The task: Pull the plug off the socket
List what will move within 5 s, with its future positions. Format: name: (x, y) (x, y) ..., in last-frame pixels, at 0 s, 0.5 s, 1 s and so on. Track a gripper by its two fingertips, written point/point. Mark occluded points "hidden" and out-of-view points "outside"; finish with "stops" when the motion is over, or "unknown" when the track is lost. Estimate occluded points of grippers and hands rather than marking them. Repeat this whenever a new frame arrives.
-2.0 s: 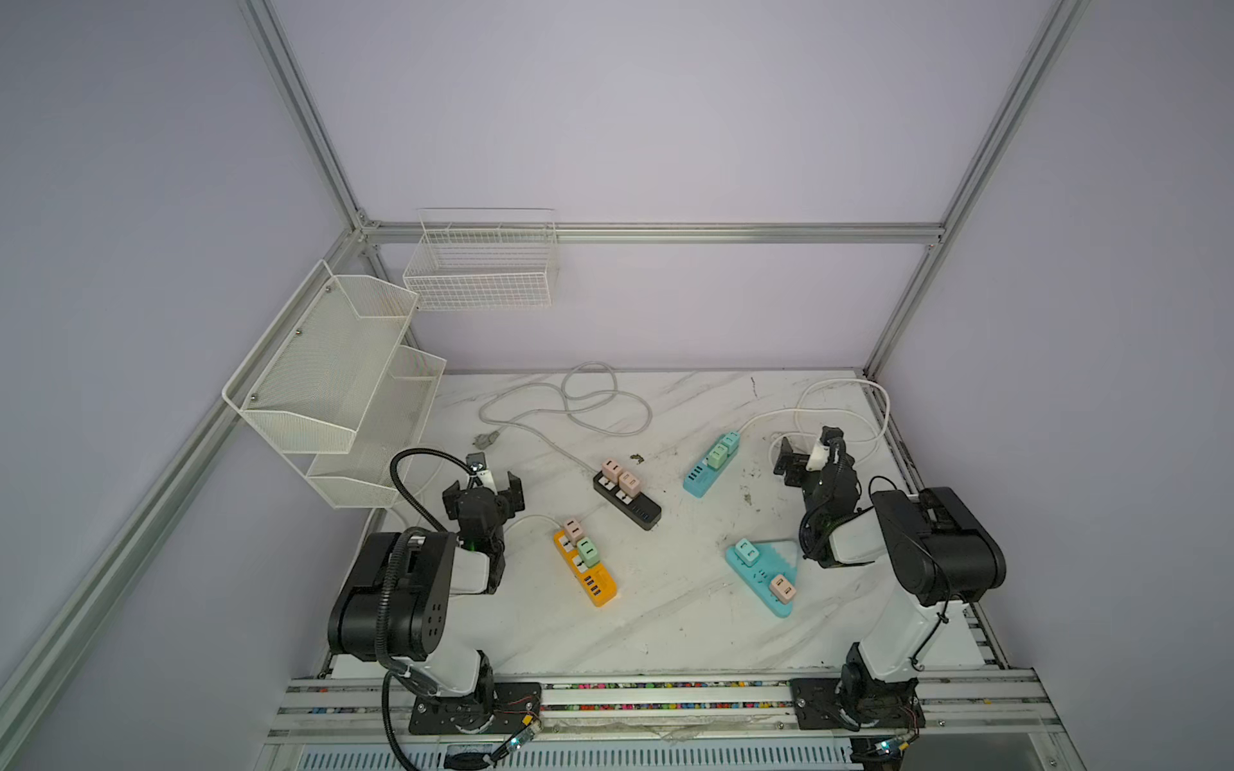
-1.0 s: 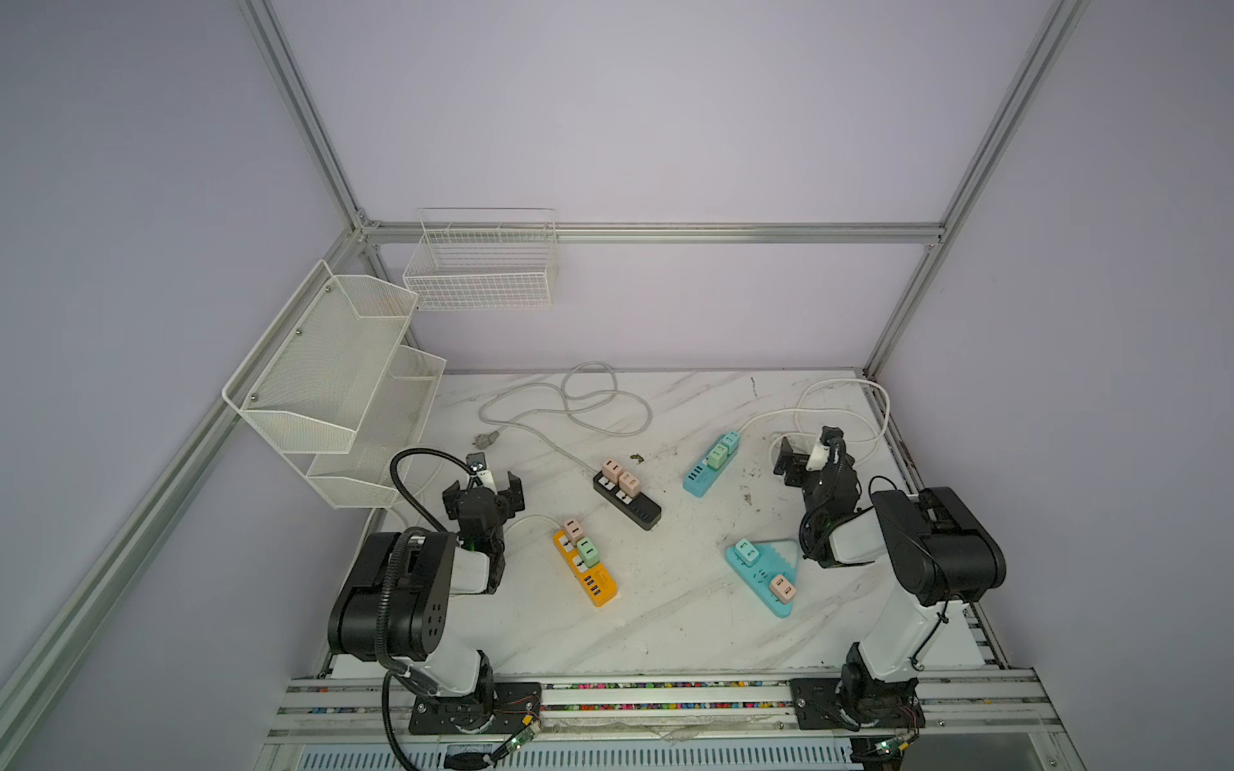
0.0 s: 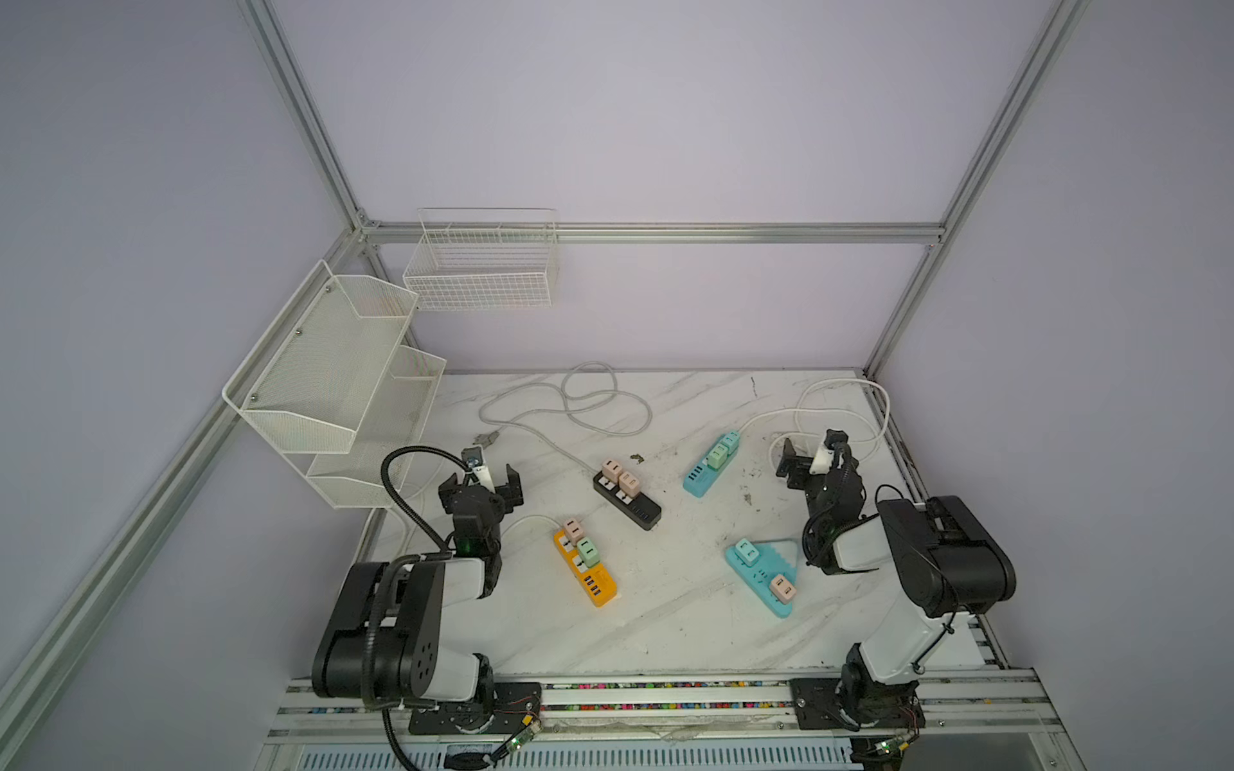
orange power strip: (584, 567) (584, 567) (584, 567) (584, 567) (584, 567) (584, 567) (587, 565) (601, 558) stops
green plug: (586, 551) (586, 551) (586, 551) (586, 551) (586, 551) (586, 551) (588, 550) (599, 543) (606, 535) hidden hidden
robot's left gripper: (458, 474)/(507, 467) (454, 477)/(503, 463) (477, 466)/(518, 446) (500, 474)/(535, 452) (522, 509)/(555, 487) (548, 573)/(575, 556) (570, 591)/(587, 580) (605, 584)/(616, 578) (614, 561)/(625, 555) (562, 563)/(577, 553) (568, 552)/(584, 541)
robot's right gripper: (786, 441)/(830, 445) (789, 430)/(834, 434) (813, 396)/(853, 415) (768, 387)/(805, 405) (666, 438)/(707, 440) (616, 512)/(657, 498) (616, 523)/(657, 510) (617, 523)/(658, 511) (613, 521)/(653, 504) (606, 525)/(640, 497) (605, 535)/(633, 507)

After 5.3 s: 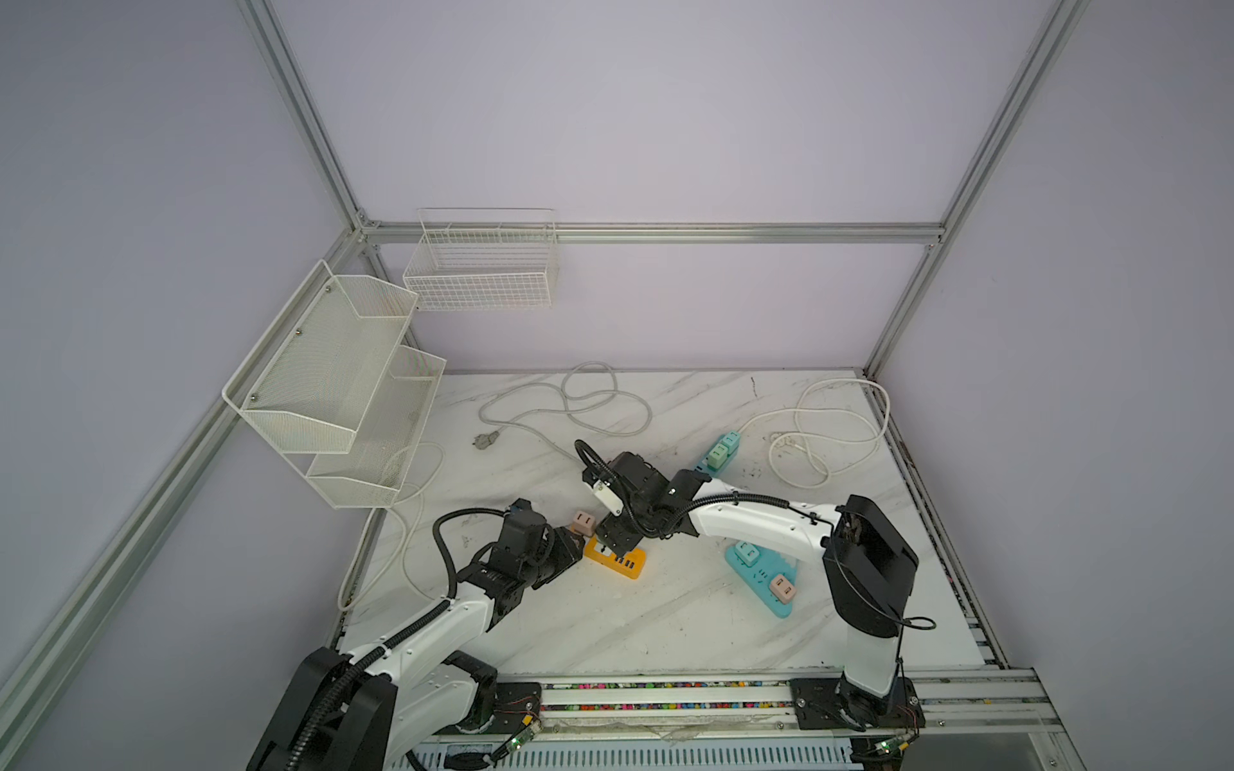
robot's right gripper: (600, 540)/(624, 513) (601, 547)/(621, 523) (600, 549)/(615, 528) (602, 551)/(613, 535) (603, 550)/(610, 539) (602, 550)/(609, 539) (602, 550)/(608, 539) (602, 549)/(609, 538) (602, 549)/(609, 538) (604, 546)/(611, 536) (600, 536)/(607, 526)

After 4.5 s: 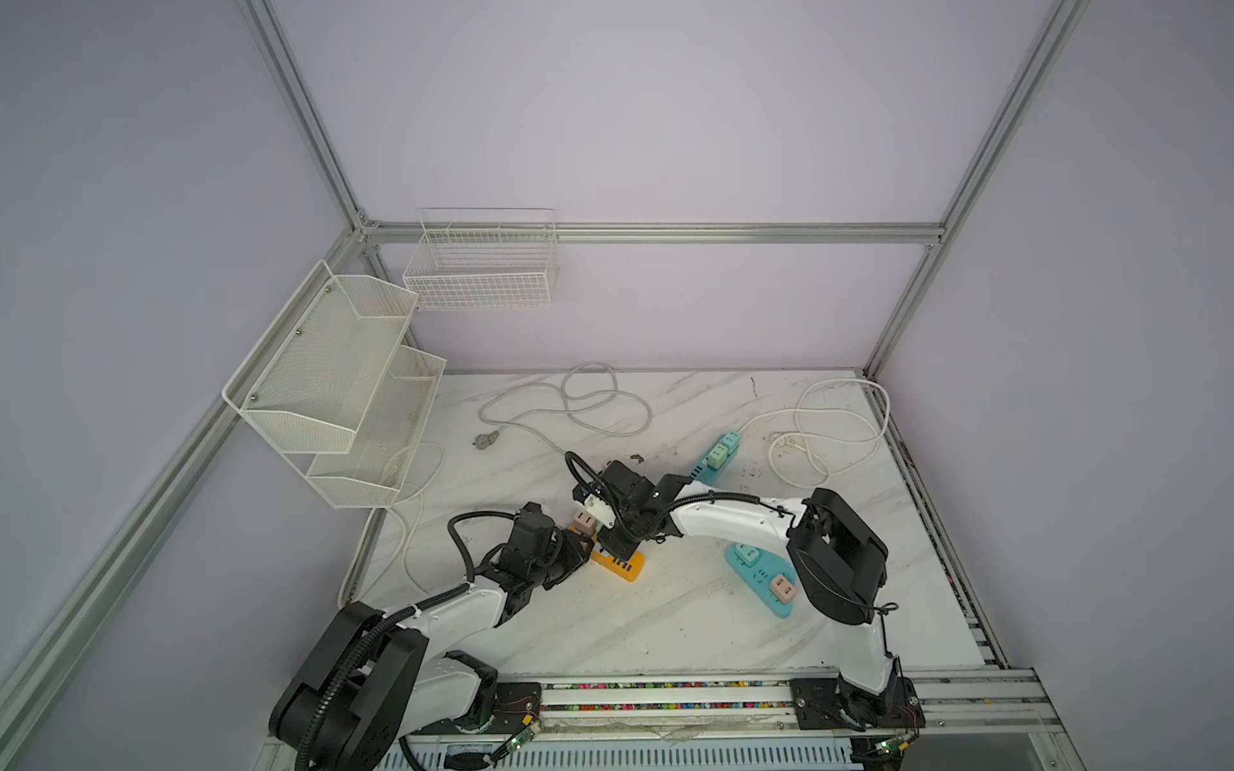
green plug: hidden hidden hidden (613, 520) (612, 551) (602, 576) (599, 587) stops
robot's left gripper: (580, 558)/(590, 549) (581, 557)/(590, 549) (581, 555)/(591, 546) (566, 560)/(581, 549) (554, 554)/(573, 543) (544, 563)/(565, 550) (542, 563)/(563, 550) (539, 562)/(561, 548) (538, 563)/(561, 549) (535, 561)/(559, 546) (533, 546)/(556, 529)
robot's right gripper: (604, 546)/(611, 536) (600, 536)/(607, 526) (600, 527)/(608, 517) (611, 531)/(621, 526) (608, 562)/(619, 560) (590, 587)/(601, 586) (590, 596)/(601, 596) (584, 599)/(601, 597) (587, 597)/(611, 593) (587, 582)/(612, 572) (585, 524)/(610, 511)

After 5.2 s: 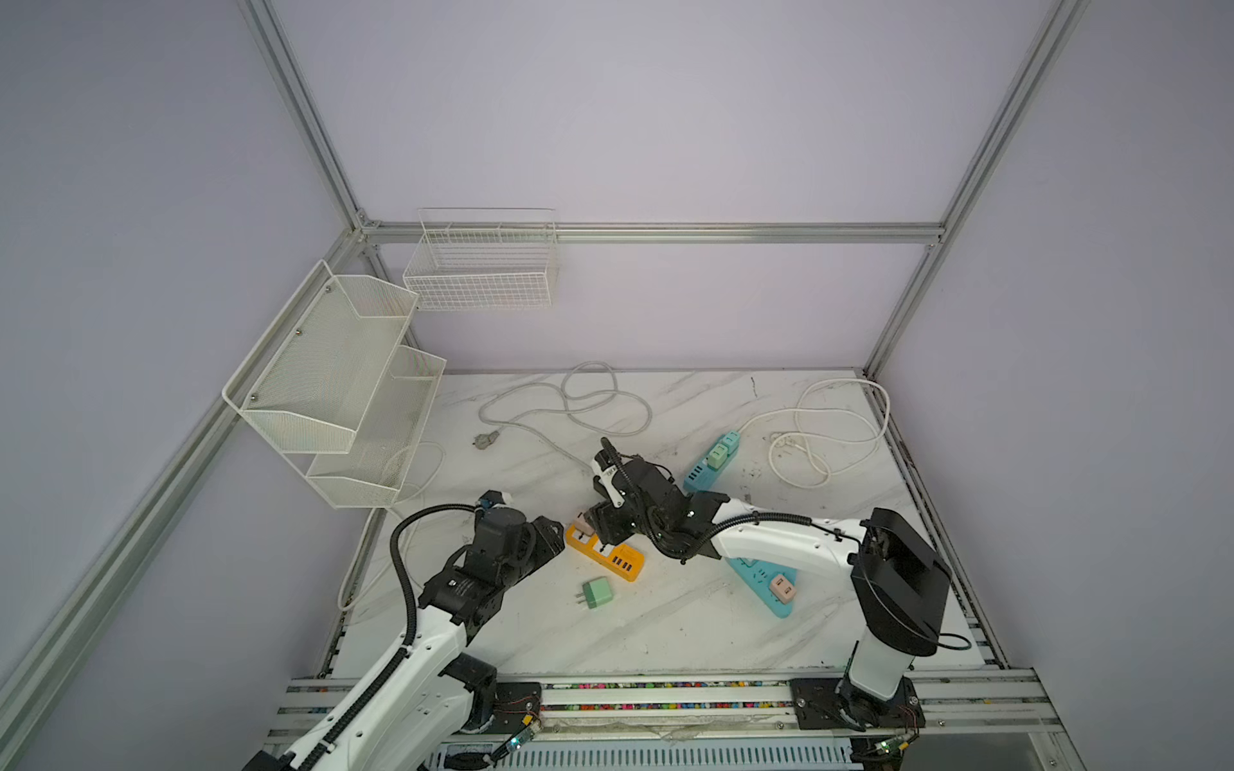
robot's left gripper: (538, 543)/(561, 526) (546, 538)/(563, 522) (553, 543)/(567, 529) (562, 548)/(575, 535) stops
robot's right gripper: (585, 518)/(610, 503) (576, 521)/(598, 503) (579, 524)/(597, 507) (580, 531)/(597, 514) (578, 533)/(593, 517) stops

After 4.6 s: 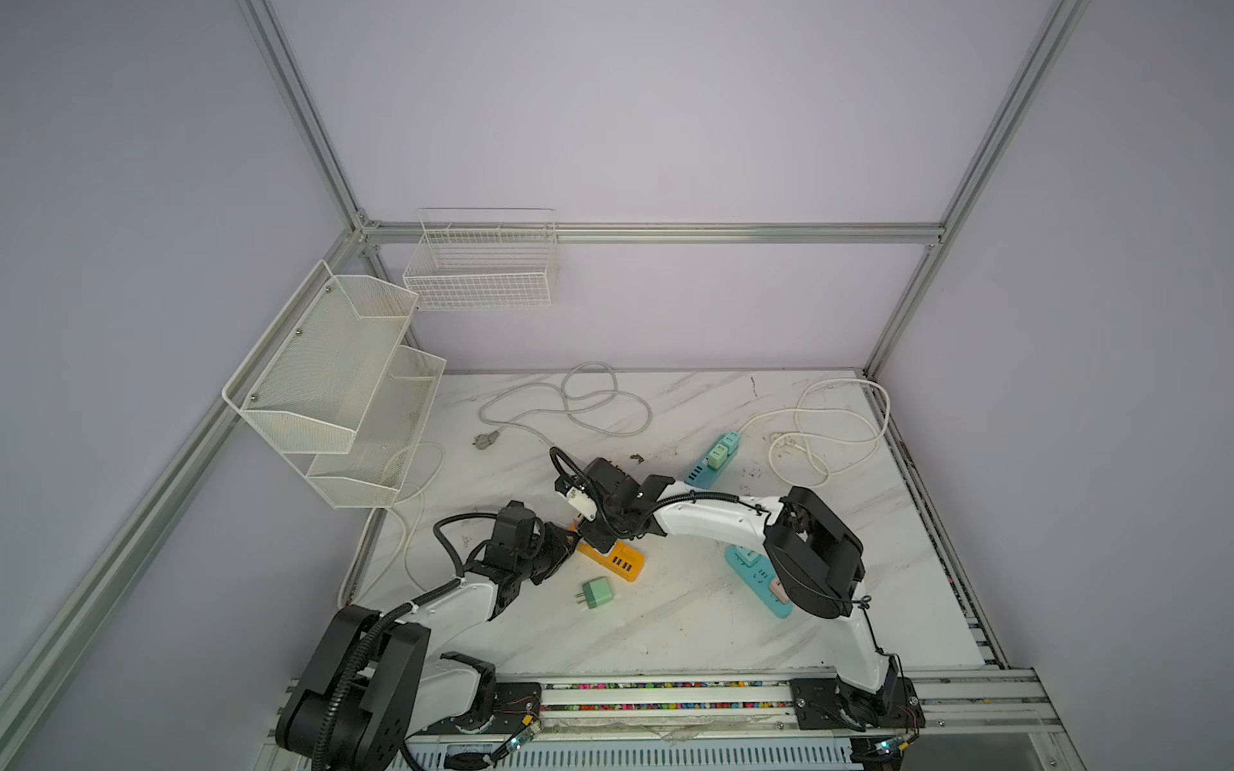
pink plug: hidden hidden hidden hidden hidden (590, 505) (589, 513) (578, 536) (564, 563) (555, 573) (555, 571)
robot's left gripper: (569, 550)/(577, 541) (570, 549)/(577, 541) (569, 548)/(576, 541) (569, 550)/(576, 542) (569, 549)/(576, 542) (569, 549)/(576, 541) (556, 552)/(566, 543) (532, 556)/(548, 545) (522, 566)/(540, 553) stops
robot's right gripper: (583, 534)/(591, 524) (584, 533)/(591, 523) (583, 534)/(590, 524) (582, 536)/(589, 526) (581, 529)/(589, 519) (582, 511)/(591, 502) (587, 518)/(597, 514) (568, 552)/(578, 549) (559, 578)/(569, 575) (546, 581)/(557, 578) (538, 581)/(550, 578)

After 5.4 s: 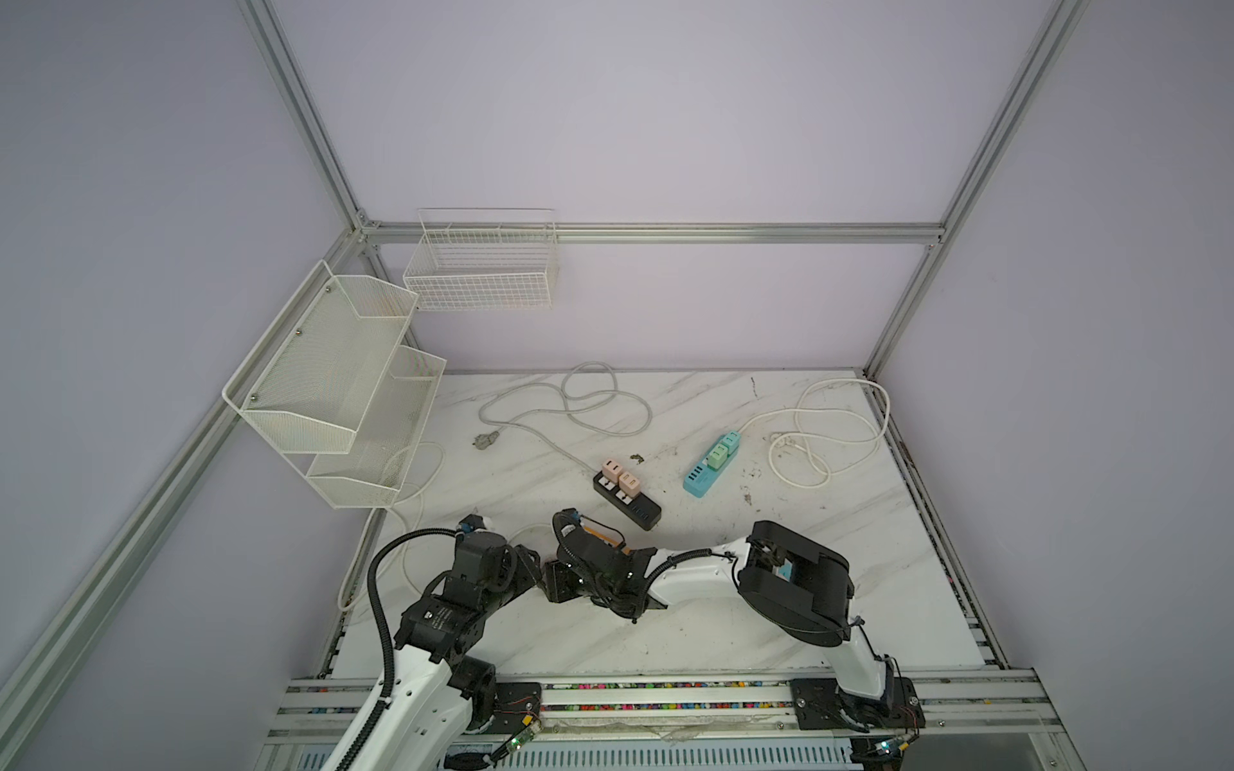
robot's left gripper: (518, 569)/(538, 556) (516, 562)/(537, 549) (524, 558)/(545, 544) (544, 541)/(563, 526) (561, 538)/(581, 524) (566, 536)/(586, 522) (565, 536)/(586, 522) (570, 526)/(591, 512) (576, 517)/(598, 503) (591, 506)/(612, 494) (602, 508)/(620, 497)
robot's right gripper: (536, 580)/(554, 575) (534, 566)/(557, 559) (577, 514)/(602, 508) (623, 504)/(651, 495) (626, 509)/(655, 497) (626, 515)/(651, 501) (631, 521)/(650, 510) (634, 536)/(654, 524) (630, 519)/(658, 504) (625, 501)/(655, 489) (628, 501)/(655, 491)

